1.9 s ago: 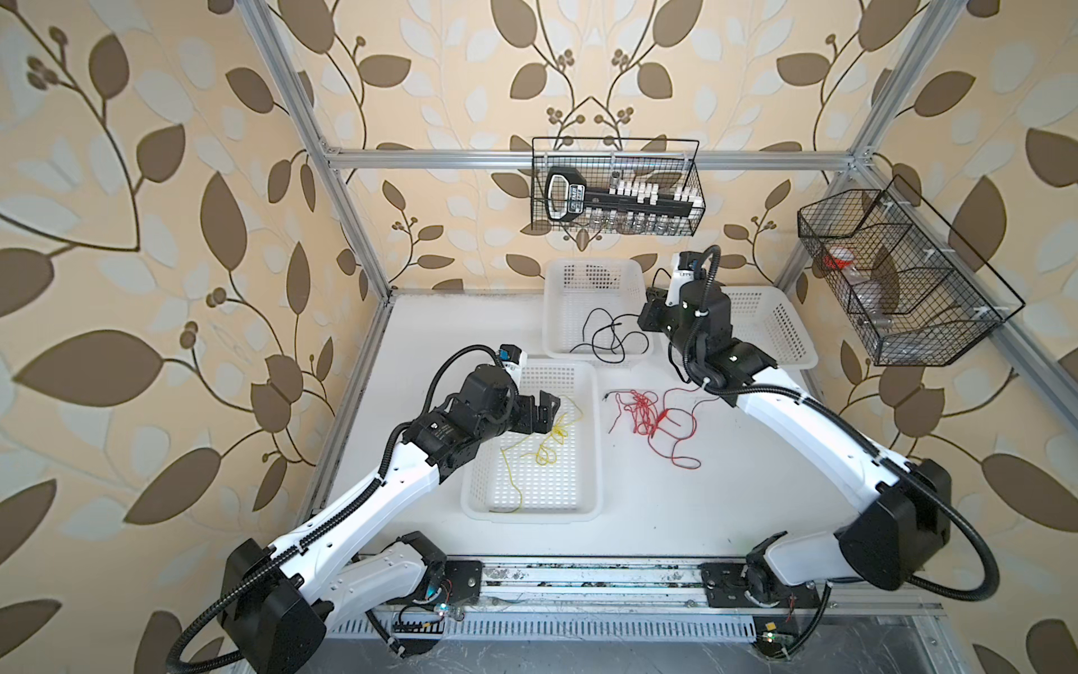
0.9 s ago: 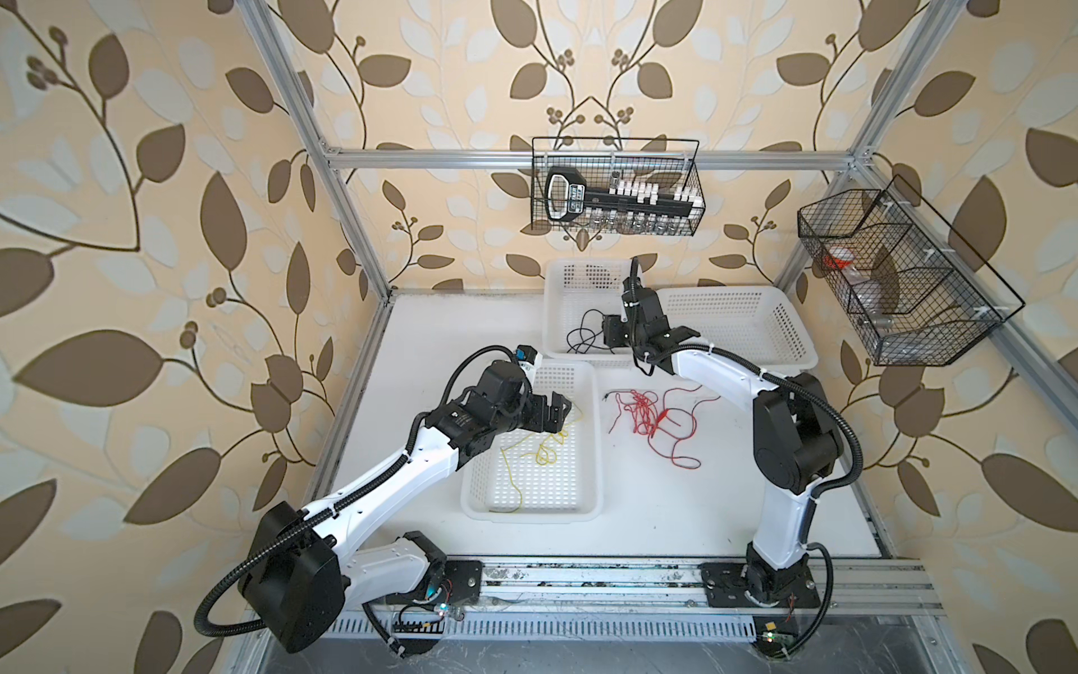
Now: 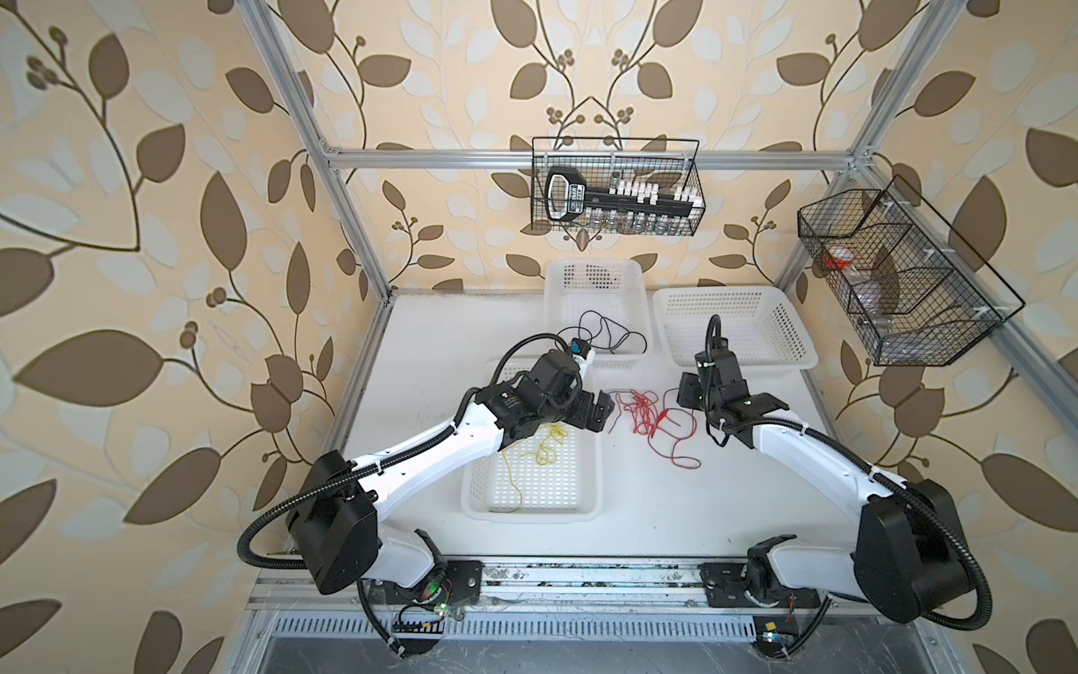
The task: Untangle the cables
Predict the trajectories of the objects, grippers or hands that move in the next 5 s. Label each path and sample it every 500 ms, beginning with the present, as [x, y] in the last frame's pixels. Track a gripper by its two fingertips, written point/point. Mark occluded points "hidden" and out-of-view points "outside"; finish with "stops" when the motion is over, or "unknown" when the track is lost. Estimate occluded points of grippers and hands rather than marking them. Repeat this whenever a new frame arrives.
thin red cable: [660, 408] [660, 408] [659, 406] [659, 407] [672, 398] [705, 374] [699, 353] [690, 347] [686, 346] [687, 344] [707, 350]
bunched red cable: [640, 411] [640, 411] [640, 411] [641, 411] [651, 410] [676, 408] [653, 405] [649, 404] [651, 404] [647, 409] [655, 403]
left gripper: [613, 401]/[601, 428] [617, 401]/[605, 428] [618, 401]/[605, 428] [618, 401]/[605, 428] [618, 401]/[605, 428] [617, 403]/[605, 430] [625, 401]/[611, 430] [640, 385]/[625, 413] [649, 379]/[638, 403] [653, 388]/[643, 404] [645, 391]/[642, 403]
right gripper: [682, 379]/[679, 403] [680, 394]/[677, 413] [679, 394]/[675, 411] [678, 406]/[675, 417] [689, 406]/[687, 414] [719, 388]/[715, 397] [706, 364]/[706, 371] [691, 359]/[692, 365] [686, 358]/[688, 364] [691, 356]/[692, 362] [716, 359]/[716, 367]

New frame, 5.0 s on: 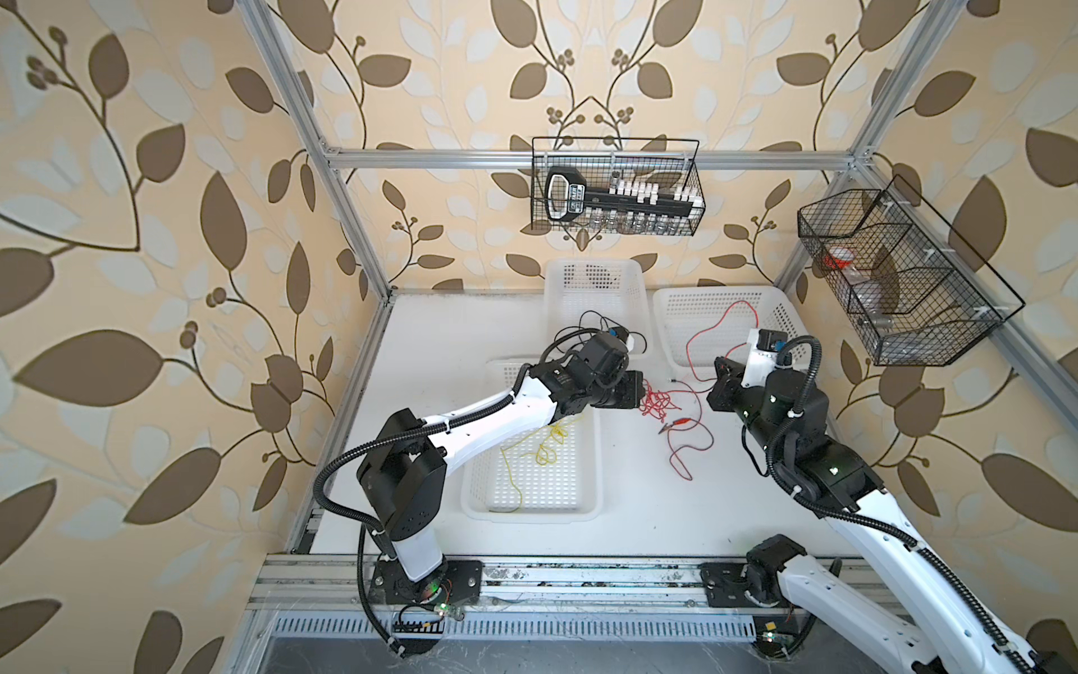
thin red cable: [707, 350] [734, 357] [720, 353] [728, 350] [733, 342] [731, 334] [733, 324] [734, 320] [739, 320] [738, 334] [722, 341]
bunched red cable: [655, 403] [651, 423] [636, 407] [699, 425] [672, 415] [675, 403] [674, 403] [670, 401] [677, 398] [662, 398] [611, 353]
left gripper: [645, 391]/[642, 403] [636, 399]/[632, 411] [630, 398]/[626, 410] [642, 398]/[632, 418] [672, 416]/[657, 438] [680, 430]/[664, 450] [679, 425]/[664, 447] [682, 421]/[667, 445] [677, 409]/[669, 426] [660, 416]/[655, 426] [611, 374]/[608, 383]
right gripper: [716, 359]/[716, 367] [740, 386]/[737, 395] [734, 365]/[733, 373] [728, 356]/[728, 364] [733, 347]/[733, 356] [729, 337]/[729, 345] [731, 329]/[731, 337] [731, 325]/[731, 334] [734, 325]/[736, 334] [748, 332]/[746, 340] [737, 367]/[734, 375]

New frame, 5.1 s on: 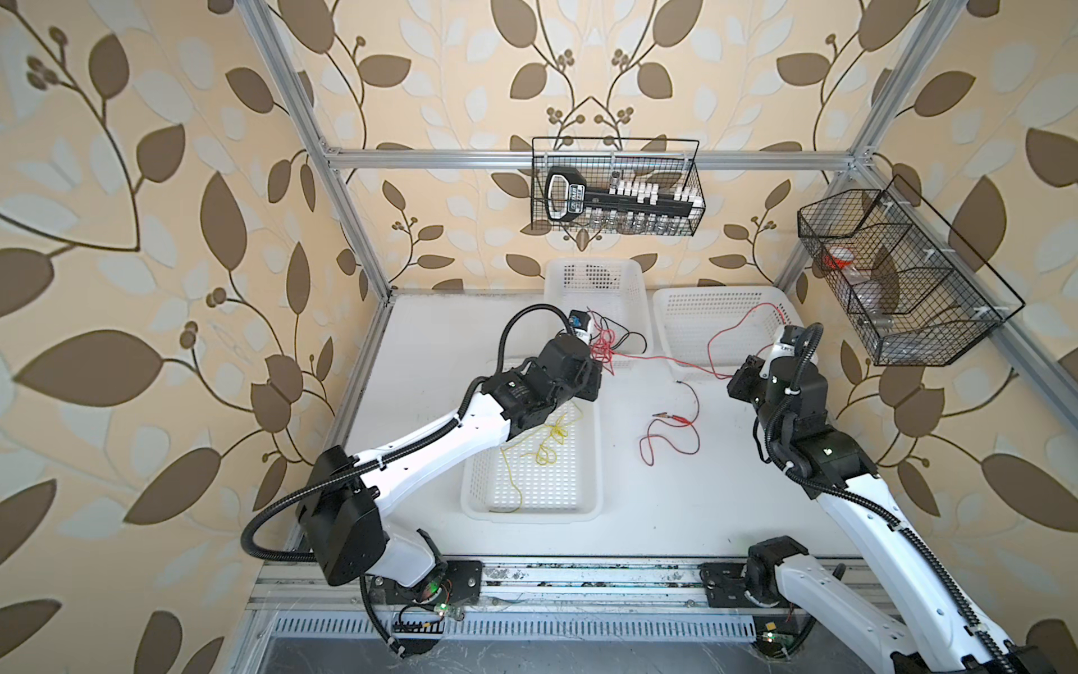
bunched red cable: [601, 344] [565, 346] [515, 341] [527, 342] [536, 347] [559, 356] [603, 376] [613, 381] [633, 386] [643, 394] [669, 385]
left gripper: [601, 366]/[598, 374] [563, 363]/[560, 371] [523, 354]/[520, 363] [532, 359]/[529, 367] [537, 367]/[533, 375] [556, 375]/[552, 383] [596, 386]/[593, 394] [606, 391]/[603, 399] [630, 396]/[627, 404] [637, 402]/[632, 410] [641, 405]/[630, 422]
right gripper: [734, 374]/[731, 382] [733, 372]/[729, 381] [742, 371]/[738, 379] [734, 357]/[731, 366] [750, 352]/[746, 360] [744, 353]/[739, 364] [750, 330]/[736, 356] [684, 354]/[689, 388] [635, 386]/[653, 421] [643, 386]/[651, 400] [672, 377]/[673, 388]

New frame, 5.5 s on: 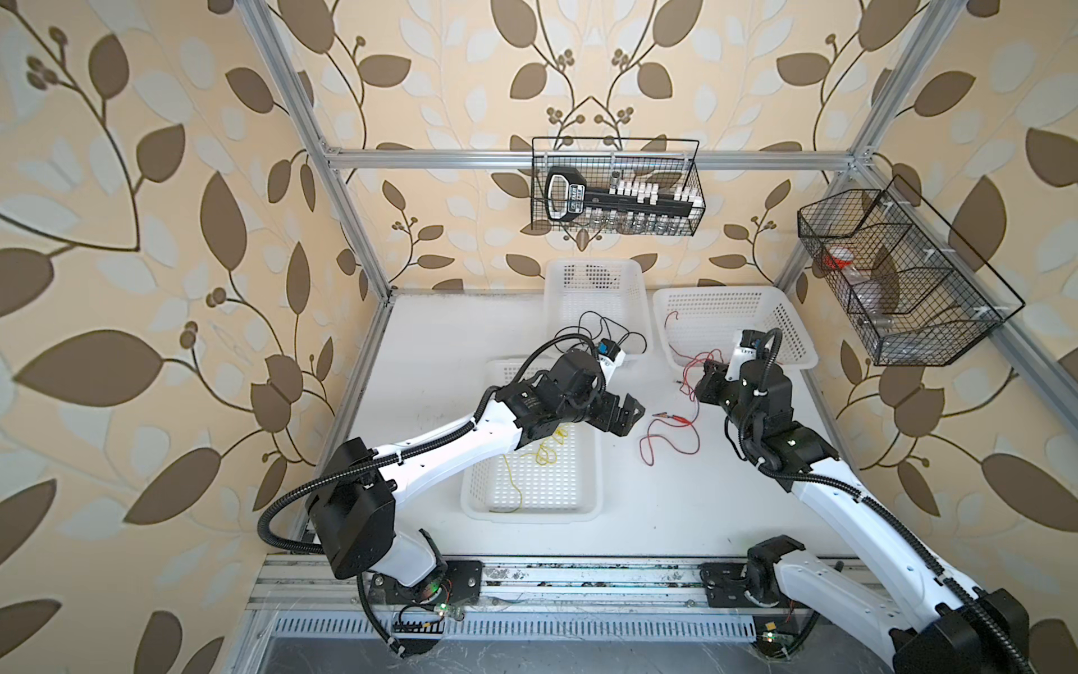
bunched red cable: [697, 372] [696, 364] [694, 356] stops
red cable with alligator clip: [672, 426] [672, 426] [672, 426] [672, 426] [672, 426] [672, 426] [672, 422] [672, 406] [664, 390] [634, 391] [652, 414]
left gripper: [645, 408]/[627, 435] [661, 421]/[640, 448] [676, 434]/[654, 461] [672, 439]/[653, 465] [670, 442]/[654, 464] [664, 445]/[650, 462] [653, 451]/[647, 459] [661, 430]/[655, 438] [651, 415]/[641, 425] [616, 397]/[604, 410] [619, 396]/[611, 406]
right gripper: [704, 366]/[699, 379] [700, 353]/[695, 366] [696, 341]/[691, 353] [702, 329]/[694, 353] [712, 331]/[705, 358] [714, 349]/[707, 375] [713, 350]/[707, 377] [698, 355]/[704, 385] [677, 359]/[690, 394] [658, 365]/[645, 383] [654, 361]/[634, 382]

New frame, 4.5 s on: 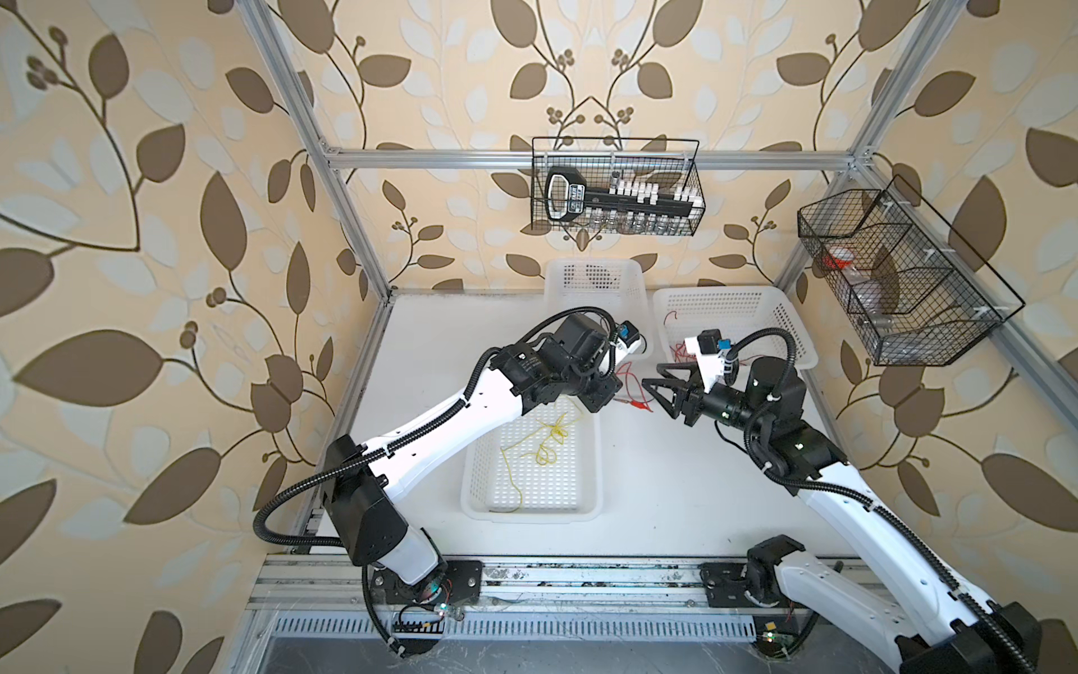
red cable with alligator clip: [632, 391] [653, 416] [645, 409] [627, 405] [635, 407] [625, 397] [631, 386] [674, 335] [697, 316] [690, 322] [687, 330]
left gripper: [613, 396]/[601, 409] [620, 396]/[611, 406] [618, 392]/[609, 402] [612, 389]/[604, 399] [617, 394]/[608, 404] [618, 394]/[609, 403] [617, 399]/[604, 412] [618, 403]/[588, 436] [594, 399]/[571, 440] [584, 399]/[565, 440] [542, 388]/[517, 408]
right gripper: [657, 366]/[642, 382] [653, 361]/[633, 382] [659, 357]/[639, 381] [665, 361]/[643, 384] [650, 367]/[627, 394] [639, 367]/[623, 388] [645, 360]/[647, 368] [699, 318]/[697, 329] [715, 317]/[710, 329] [702, 315]/[697, 329] [700, 317]/[695, 336]

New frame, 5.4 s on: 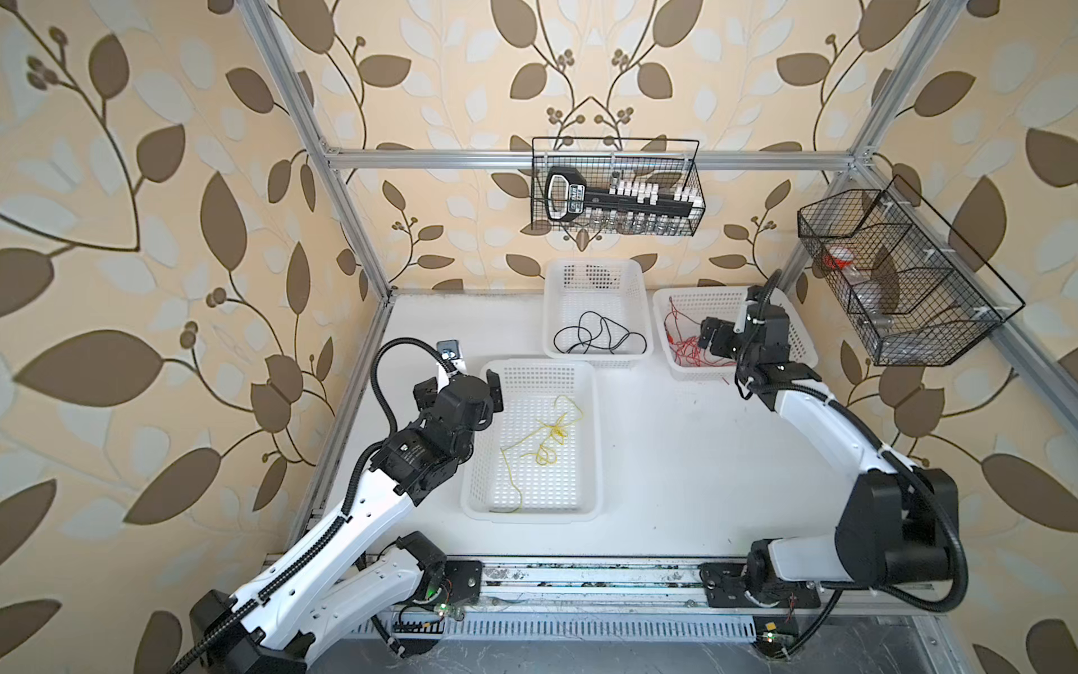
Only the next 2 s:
left gripper: [495, 374]/[461, 371] [474, 390]/[416, 398] [459, 400]/[390, 417] [455, 396]/[394, 416] [456, 386]/[396, 406]
right gripper: [704, 318]/[699, 345] [701, 368]/[717, 380] [704, 394]/[734, 398] [710, 389]/[744, 394] [707, 389]/[743, 394]

